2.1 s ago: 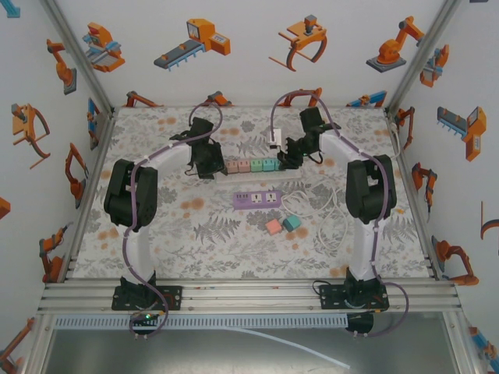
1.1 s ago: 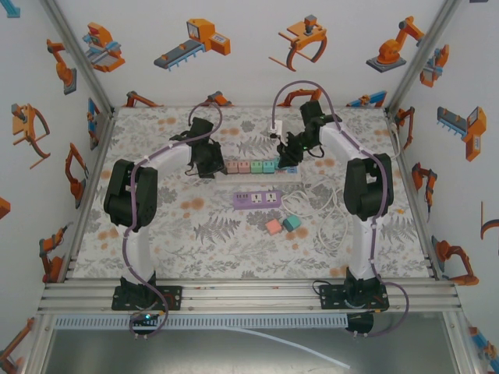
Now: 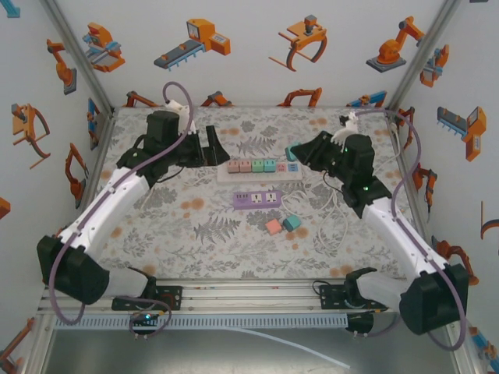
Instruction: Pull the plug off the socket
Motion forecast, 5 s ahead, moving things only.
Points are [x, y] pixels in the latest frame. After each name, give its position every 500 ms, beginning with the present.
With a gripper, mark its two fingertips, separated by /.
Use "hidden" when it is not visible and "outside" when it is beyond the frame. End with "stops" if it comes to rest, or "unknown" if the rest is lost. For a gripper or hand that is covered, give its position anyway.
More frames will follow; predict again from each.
teal cube plug: [294, 153] [290, 213] [296, 242] stops
robot's left gripper: [202, 144]/[226, 143] [222, 174]/[234, 191] [238, 203]/[239, 229] [238, 203]/[239, 229] [223, 185]/[236, 210] [190, 151]/[217, 153] [187, 158]/[211, 146] [199, 163]/[217, 153] [209, 168]/[221, 161] stops
robot's right gripper: [302, 136]/[308, 138] [297, 195]/[302, 198] [299, 226]/[305, 229] [303, 221]/[314, 228] [313, 180]/[326, 182] [285, 165]/[300, 145] [261, 161]/[266, 140] [261, 168]/[262, 155] [262, 168]/[262, 159] stops

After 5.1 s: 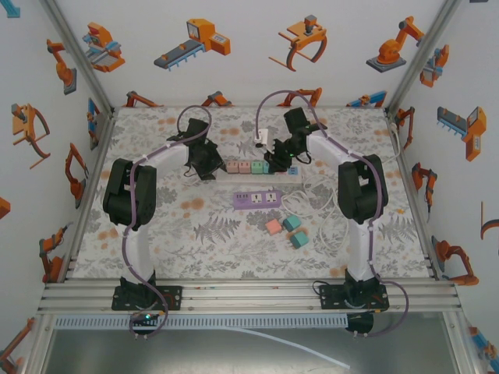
teal cube plug: [269, 168] [268, 167] [267, 165] [266, 162] [265, 159] [270, 132] [286, 145] [288, 203] [281, 241] stops
robot's left gripper: [211, 168]/[221, 162] [211, 168]/[221, 161] [210, 168]/[219, 161] [209, 168]/[219, 161] [209, 168]/[219, 162] [198, 164]/[217, 153] [184, 134]/[209, 134] [200, 176]/[213, 207] [218, 196]/[222, 229] [220, 195]/[223, 227] [218, 188]/[225, 220]
robot's right gripper: [261, 166]/[262, 159] [261, 166]/[262, 159] [260, 165]/[261, 158] [261, 166]/[262, 159] [258, 157]/[259, 150] [266, 125]/[272, 119] [293, 131]/[300, 133] [290, 190]/[297, 193] [279, 225]/[286, 226] [273, 223]/[286, 226] [282, 203]/[295, 205]

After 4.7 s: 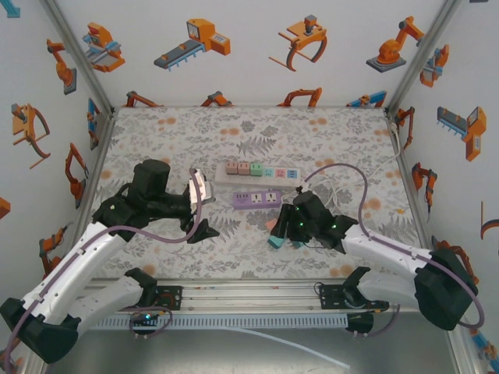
green cube plug: [256, 169] [256, 169] hidden hidden [256, 169] [256, 169] [256, 170] [255, 170] [255, 169] [253, 158] [252, 157]
robot's left gripper: [220, 195]/[224, 227] [217, 178]/[227, 209] [197, 154]/[223, 169] [182, 159]/[207, 150] [193, 158]/[215, 145] [201, 168]/[218, 156] [206, 172]/[218, 164] [208, 171]/[218, 164] [208, 171]/[218, 164] [206, 172]/[217, 164] [195, 153]/[209, 144]
robot's right gripper: [276, 219]/[289, 222] [283, 183]/[301, 182] [261, 179]/[280, 156] [242, 174]/[252, 148] [242, 160]/[252, 139] [247, 169]/[253, 153] [247, 172]/[249, 163] [246, 171]/[248, 164] [246, 166]/[248, 159] [245, 163]/[247, 156] [245, 133]/[250, 125]

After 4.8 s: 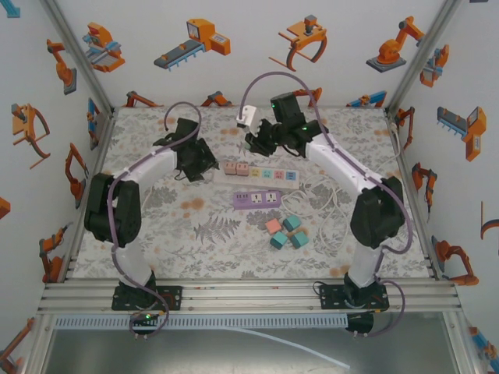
green cube plug: [250, 145] [254, 174] [258, 204] [260, 221] hidden hidden hidden [270, 257] stops
robot's left gripper: [199, 166]/[212, 158] [194, 134]/[212, 131] [216, 168]/[227, 193] [221, 199]/[223, 235] [224, 203]/[223, 238] [225, 203]/[224, 238] [225, 204]/[225, 239] [220, 188]/[228, 221] [191, 149]/[217, 154] [187, 153]/[210, 142] [196, 164]/[215, 153]
robot's right gripper: [243, 143]/[246, 135] [257, 131]/[263, 126] [266, 170]/[271, 167] [255, 236]/[261, 233] [254, 248]/[261, 245] [259, 248]/[268, 244] [263, 245]/[275, 239] [260, 206]/[279, 190] [260, 161]/[279, 143] [239, 153]/[251, 136] [234, 164]/[242, 148]

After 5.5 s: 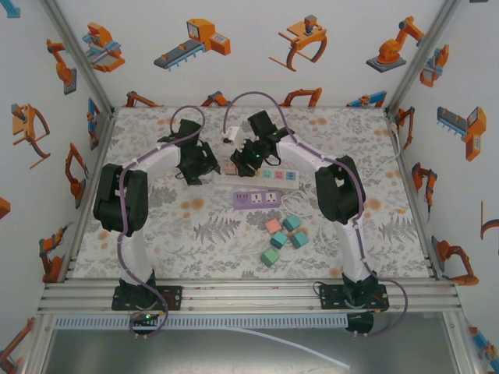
dusty pink cube plug: [242, 169] [242, 169] [242, 169] [242, 166] [248, 164] [257, 162] [263, 167] [253, 209] [249, 234] [255, 241] [259, 241]
robot's left gripper: [200, 172]/[215, 163] [203, 173]/[217, 166] [205, 174]/[219, 166] [205, 174]/[219, 166] [202, 173]/[217, 165] [196, 150]/[211, 142] [182, 142]/[203, 148] [202, 182]/[213, 215] [206, 202]/[209, 237] stops
robot's right gripper: [232, 167]/[237, 157] [235, 168]/[237, 162] [234, 169]/[236, 162] [233, 165]/[235, 158] [233, 153]/[236, 146] [245, 137]/[251, 131] [264, 158]/[270, 157] [249, 197]/[254, 198] [242, 228]/[249, 228] [248, 230]/[255, 230] [256, 229]/[266, 229]

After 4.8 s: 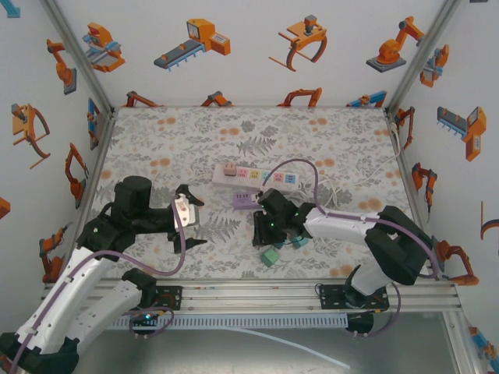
robot's left gripper: [208, 203]/[211, 238] [208, 201]/[211, 236] [199, 180]/[214, 210] [161, 161]/[190, 164] [170, 167]/[192, 153] [184, 171]/[201, 156] [195, 174]/[207, 163] [206, 175]/[216, 167] stops
robot's right gripper: [253, 230]/[262, 230] [257, 223]/[271, 222] [271, 190]/[291, 182] [258, 181]/[280, 156] [233, 173]/[244, 144] [221, 169]/[231, 146] [220, 170]/[226, 157] [220, 168]/[224, 160] [220, 167]/[223, 160] [221, 166]/[224, 159] [219, 151]/[223, 144]

